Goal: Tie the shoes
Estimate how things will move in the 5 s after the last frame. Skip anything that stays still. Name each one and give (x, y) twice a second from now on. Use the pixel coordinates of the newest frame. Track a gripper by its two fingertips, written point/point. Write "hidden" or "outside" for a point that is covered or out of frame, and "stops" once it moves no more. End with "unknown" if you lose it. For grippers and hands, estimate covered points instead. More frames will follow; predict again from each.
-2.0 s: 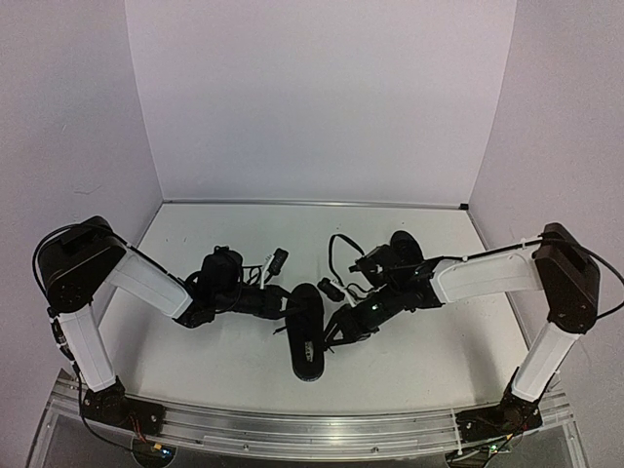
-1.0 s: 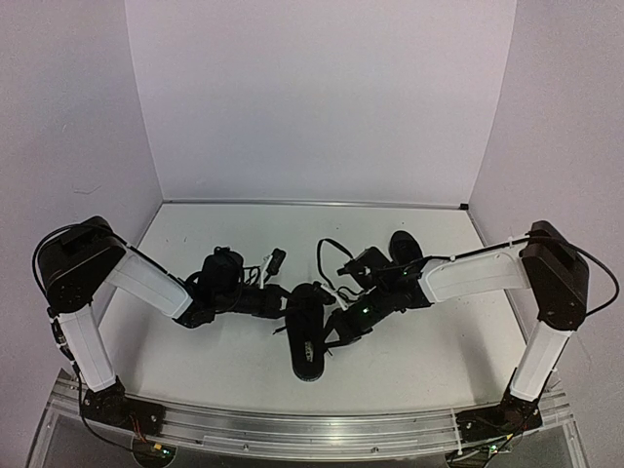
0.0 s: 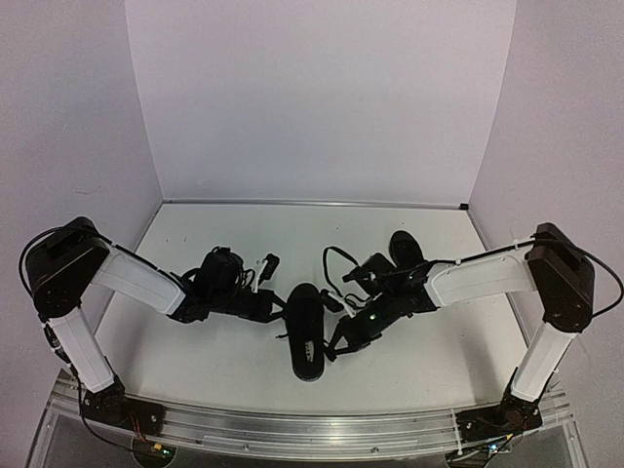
left gripper: (290, 309)/(290, 311) (287, 309)/(287, 311) (287, 305)/(287, 307) (287, 304)/(287, 306) (289, 303)/(289, 306) (289, 305)/(289, 308) (287, 312)/(287, 315) (288, 310)/(288, 313) (291, 309)/(291, 312) (295, 311)/(295, 314) (299, 317)/(299, 319)
right gripper: (329, 351)/(331, 353) (331, 352)/(333, 355) (332, 355)/(334, 357) (333, 355)/(335, 358) (331, 355)/(333, 358) (326, 344)/(328, 348) (320, 338)/(322, 342) stops

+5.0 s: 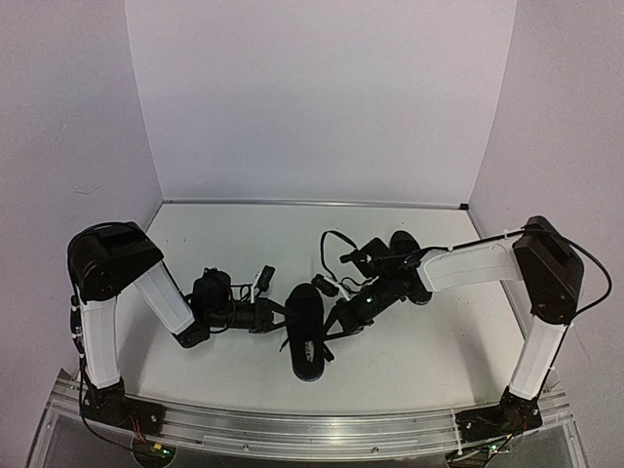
left gripper: (299, 317)/(299, 320) (299, 319)/(299, 321) (301, 319)/(301, 321) (298, 314)/(298, 316) (291, 306)/(291, 308) (297, 307)/(297, 309) (308, 309)/(308, 312) (314, 312)/(314, 315) (314, 313)/(314, 316) (312, 312)/(312, 315) (307, 307)/(307, 310)
right gripper: (319, 336)/(321, 340) (327, 342)/(329, 345) (333, 340)/(334, 343) (333, 344)/(335, 347) (335, 351)/(337, 354) (345, 361)/(347, 364) (352, 367)/(354, 370) (338, 352)/(340, 355) (325, 352)/(328, 355) (320, 352)/(325, 358) (324, 357)/(328, 360)

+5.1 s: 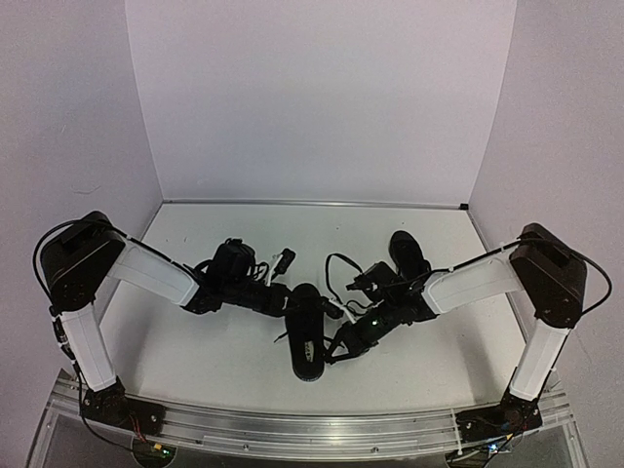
black lace-up shoe: (305, 331) (305, 331) (305, 331) (305, 331) (305, 331) (304, 331) (341, 295) (367, 273) stops
left gripper: (305, 306)/(305, 309) (299, 307)/(299, 309) (297, 307)/(297, 310) (291, 300)/(291, 303) (276, 283)/(276, 286) (270, 279)/(270, 282) (269, 281)/(269, 284) (270, 283)/(270, 286) (269, 284)/(269, 287) (261, 288)/(260, 291) (252, 291)/(251, 295)
right gripper: (326, 358)/(329, 361) (326, 358)/(329, 362) (327, 358)/(330, 361) (321, 355)/(326, 358) (309, 345)/(316, 351) (312, 342)/(319, 346) (353, 307)/(358, 308) (380, 282)/(385, 283) (387, 277)/(392, 277) (355, 282)/(358, 284) (324, 286)/(325, 290)

